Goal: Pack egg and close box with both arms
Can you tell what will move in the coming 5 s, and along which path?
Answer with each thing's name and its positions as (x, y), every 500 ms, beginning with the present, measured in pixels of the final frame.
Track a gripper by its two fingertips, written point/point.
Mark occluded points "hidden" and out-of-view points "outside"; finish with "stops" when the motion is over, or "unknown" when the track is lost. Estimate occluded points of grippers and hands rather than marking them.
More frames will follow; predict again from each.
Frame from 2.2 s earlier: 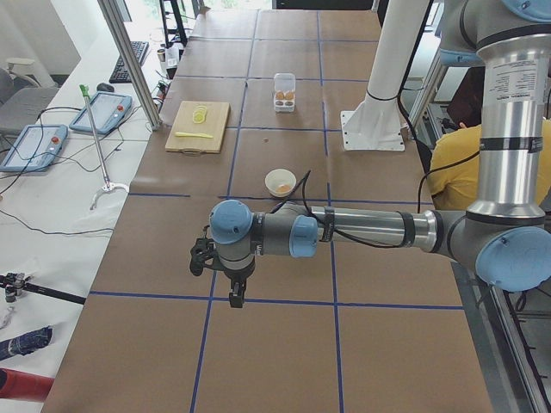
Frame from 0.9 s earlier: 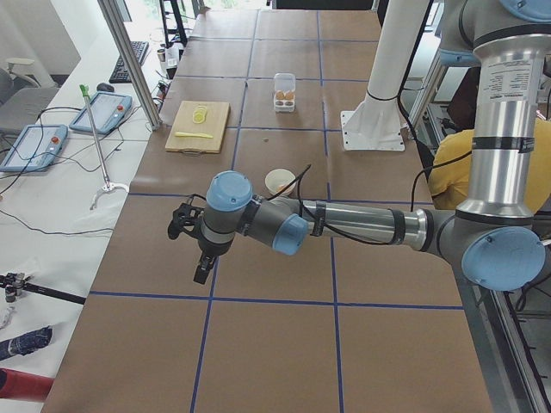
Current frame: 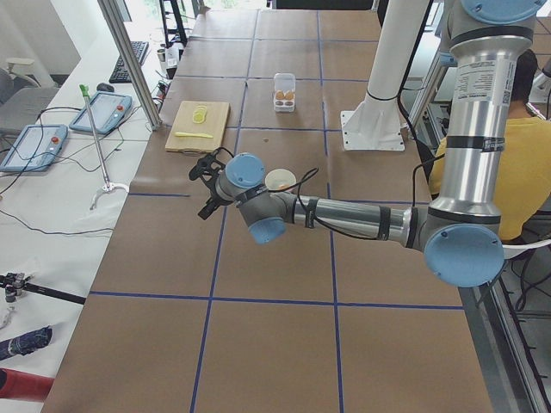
brown egg: (282, 188) (282, 188) (282, 188) (282, 188) (283, 187) (285, 187) (286, 186) (286, 184) (287, 183) (287, 183) (281, 173)
robot's left gripper: (206, 212)/(224, 192) (242, 190)/(248, 170) (271, 186)/(271, 171) (276, 189)/(275, 175) (279, 189)/(278, 175) (282, 192)/(281, 178) (286, 193)/(285, 180) (287, 191)/(286, 178) stops

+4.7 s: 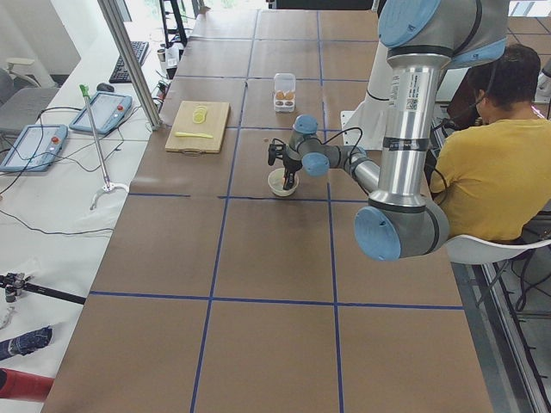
brown egg: (288, 183) (274, 162) (261, 141) (250, 121) (260, 107) (268, 100) (275, 97) (281, 96) (283, 97) hidden hidden
robot's left gripper: (285, 190)/(285, 180) (277, 186)/(278, 177) (257, 165)/(261, 157) (247, 124)/(253, 117) (255, 106)/(263, 100) (266, 94)/(274, 90) (274, 91)/(282, 88) (279, 95)/(287, 91) (281, 96)/(289, 92) (281, 96)/(291, 91) (277, 93)/(292, 87)

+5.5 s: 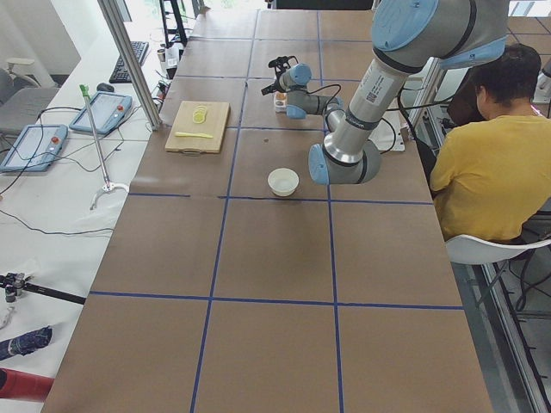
robot's left gripper: (265, 93)/(281, 87) (243, 120)/(260, 112) (206, 154)/(224, 145) (176, 225)/(199, 214) (199, 301)/(216, 273) (215, 310)/(229, 279) stops
robot's right gripper: (269, 10)/(267, 3) (269, 10)/(267, 3) (268, 9)/(266, 3) (268, 10)/(265, 4) (268, 22)/(268, 19) (275, 37)/(275, 36) (287, 59)/(287, 58) (291, 77)/(291, 77) (287, 84)/(287, 84) (280, 80)/(280, 80) (272, 59)/(272, 58)

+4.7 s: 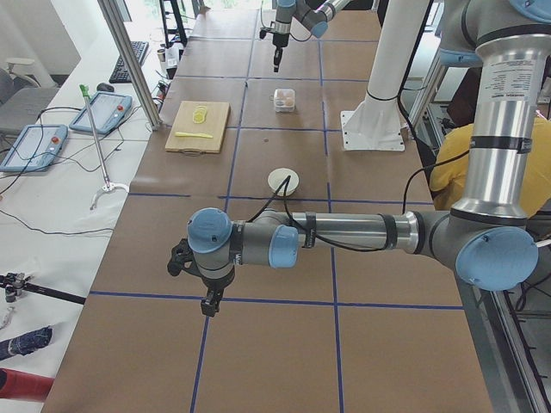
robot's right gripper: (276, 73)/(276, 72) (270, 43)/(270, 42) (272, 15)/(272, 13) (274, 8)/(273, 3) stops

